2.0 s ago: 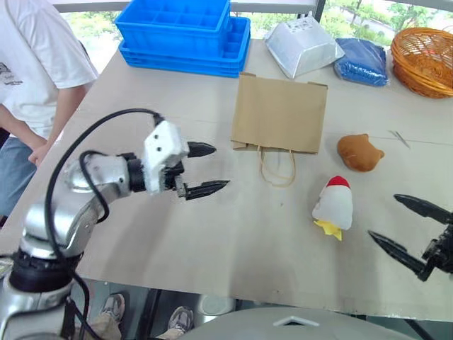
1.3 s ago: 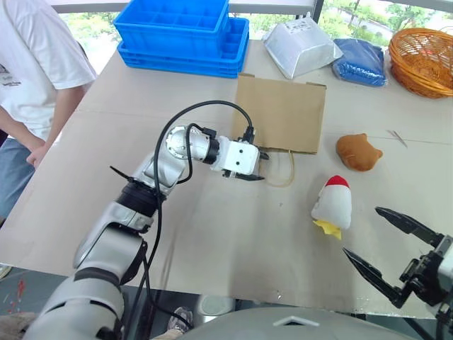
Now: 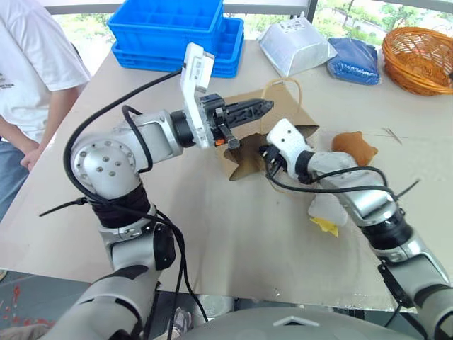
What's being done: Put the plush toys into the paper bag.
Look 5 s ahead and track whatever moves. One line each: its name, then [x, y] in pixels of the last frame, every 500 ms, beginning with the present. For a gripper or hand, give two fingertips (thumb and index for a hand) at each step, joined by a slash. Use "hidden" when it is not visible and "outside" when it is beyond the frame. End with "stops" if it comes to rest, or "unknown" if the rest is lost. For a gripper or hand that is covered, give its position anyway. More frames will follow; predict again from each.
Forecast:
brown paper bag: [265, 131] [248, 123] [253, 129] [267, 142] [264, 142] [255, 139] [251, 135] [237, 137] [252, 155] [254, 153] [258, 152]
left gripper: [273, 103]/[273, 106] [233, 60]/[235, 64] [227, 66]/[229, 70] [231, 87]/[232, 90] [239, 99]/[239, 101] [229, 96]/[229, 98] [222, 63]/[223, 66] [218, 67]/[220, 69] [249, 98]/[251, 100] [261, 111]/[262, 114] [266, 126]/[267, 128]
right gripper: [256, 147]/[256, 152] [260, 150]/[253, 161] [285, 146]/[271, 164] [324, 140]/[304, 166] [310, 123]/[287, 156] [275, 97]/[254, 132] [285, 110]/[268, 148] [270, 104]/[253, 142] [311, 125]/[294, 159] [341, 117]/[317, 143] [366, 116]/[340, 129]

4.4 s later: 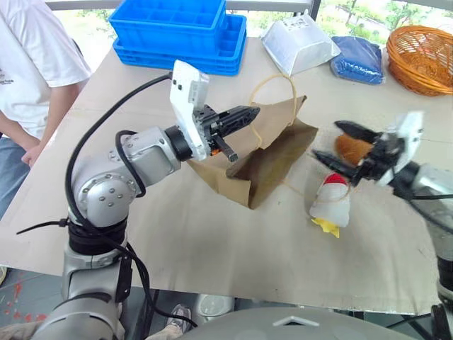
brown paper bag: [253, 154] [258, 152] [254, 148] [236, 141] [232, 132] [237, 129] [237, 126] [202, 126] [207, 136] [215, 144] [218, 144]
white chicken plush toy: [330, 205] [330, 205] [330, 204] [327, 199] [320, 158] [306, 111] [268, 140] [239, 141] [247, 140] [246, 149] hidden
left gripper: [258, 108]/[260, 110] [270, 124]/[271, 126] [251, 129]/[252, 131] [220, 85]/[222, 87] [225, 80]/[226, 82] [260, 94]/[261, 97] [253, 87]/[254, 90] [246, 108]/[248, 111] [252, 109]/[253, 112] [258, 110]/[259, 113] [252, 114]/[253, 117]
right gripper: [334, 123]/[311, 152] [367, 96]/[340, 109] [362, 188]/[338, 202] [341, 188]/[328, 196] [334, 150]/[321, 156] [322, 105]/[308, 109] [278, 134]/[268, 138] [243, 132]/[236, 137] [250, 133]/[244, 137] [254, 144]/[248, 150] [274, 135]/[262, 150]
hand on the right: [23, 159]/[31, 166] [23, 159]/[32, 166] [21, 161]/[29, 168] outside outside [21, 159]/[29, 167] [18, 161]/[28, 169] [21, 158]/[29, 166] [17, 162]/[25, 169] [15, 164]/[23, 172] [17, 162]/[26, 169]

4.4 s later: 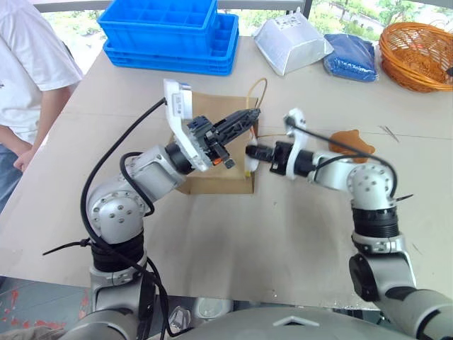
brown paper bag: [214, 144] [218, 144] [221, 145] [217, 145] [214, 145] [214, 144] [209, 143] [204, 144] [202, 144] [203, 143] [204, 137]
white chicken plush toy: [246, 149] hidden hidden [226, 147] hidden hidden hidden hidden hidden hidden hidden
brown round plush toy: [355, 150] [355, 150] [355, 150] [354, 150] [340, 149] [292, 141] [250, 151] [233, 165] [228, 171] [227, 171] hidden
left gripper: [259, 109]/[260, 112] [253, 113]/[254, 116] [247, 118]/[248, 120] [233, 119]/[234, 121] [231, 110]/[232, 113] [230, 99]/[232, 102] [233, 100]/[234, 103] [230, 110]/[231, 113] [223, 118]/[225, 121] [222, 117]/[224, 120] [226, 117]/[228, 120]
right gripper: [250, 145]/[246, 150] [270, 137]/[259, 150] [290, 129]/[272, 149] [344, 126]/[321, 148] [341, 139]/[332, 148] [296, 132]/[286, 136] [251, 139]/[242, 144] [234, 148]/[225, 165] [245, 152]/[233, 177] [241, 170]/[235, 183] [226, 160]/[222, 169]
hand on the right: [14, 165]/[23, 172] [17, 162]/[25, 169] [20, 160]/[28, 167] [21, 158]/[30, 165] [20, 159]/[29, 167] [21, 158]/[30, 165] [18, 161]/[27, 168] [16, 162]/[24, 170] stops

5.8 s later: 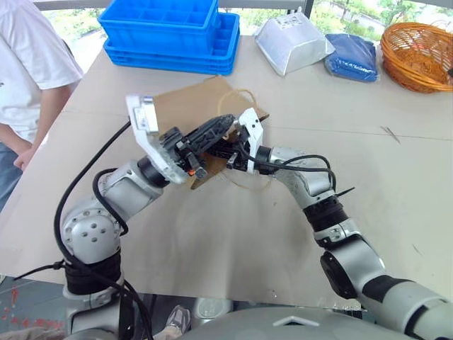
brown paper bag: [205, 127] [206, 131] [208, 131] [220, 127] [235, 122] [263, 118] [268, 107] [272, 108] [278, 113] [281, 116] [282, 118]
brown round plush toy: hidden [200, 155] [201, 153] [209, 146] [220, 139] [252, 134] [249, 123] [256, 123] [266, 124] [272, 125] [271, 125]
left gripper: [232, 116]/[234, 119] [218, 111]/[219, 114] [211, 104]/[213, 107] [209, 84]/[211, 87] [207, 60]/[209, 64] [226, 69]/[227, 72] [223, 40]/[224, 43] [221, 62]/[227, 71] [220, 98]/[232, 114] [226, 120]/[241, 141] [243, 123]/[257, 146]
right gripper: [204, 143]/[200, 147] [238, 143]/[229, 159] [278, 163]/[266, 175] [286, 124]/[277, 131] [286, 68]/[282, 72] [290, 28]/[286, 32] [289, 11]/[285, 15] [297, 53]/[292, 61] [307, 110]/[300, 123] [299, 145]/[293, 157] [268, 145]/[266, 149]
hand on the right: [14, 164]/[23, 171] [14, 165]/[22, 172] [16, 163]/[24, 170] [16, 163]/[24, 170] [16, 164]/[23, 171] [14, 164]/[22, 171] [12, 164]/[21, 171] [15, 162]/[24, 168] [19, 158]/[27, 165] stops

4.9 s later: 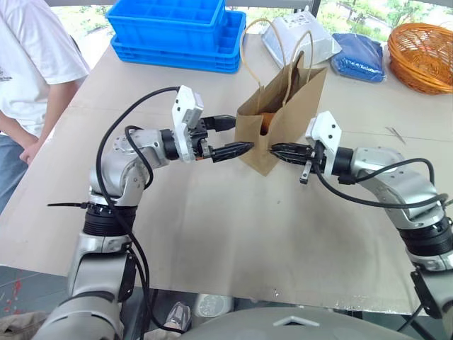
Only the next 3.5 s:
brown paper bag: [280, 117] [290, 124] [291, 129] [279, 137] [255, 160] [276, 174] [276, 182] [276, 189]
brown round plush toy: [271, 125] hidden hidden hidden hidden hidden hidden [253, 185]
left gripper: [241, 122]/[254, 145] [254, 127]/[268, 150] [249, 127]/[258, 140] [235, 134]/[239, 137] [208, 155]/[211, 159] [221, 156]/[225, 163] [212, 158]/[219, 175] [197, 166]/[208, 188]
right gripper: [271, 146]/[269, 150] [256, 141]/[253, 144] [272, 149]/[266, 162] [301, 162]/[289, 186] [349, 178]/[329, 214] [364, 185]/[342, 222] [369, 188]/[348, 226] [379, 192]/[357, 229]

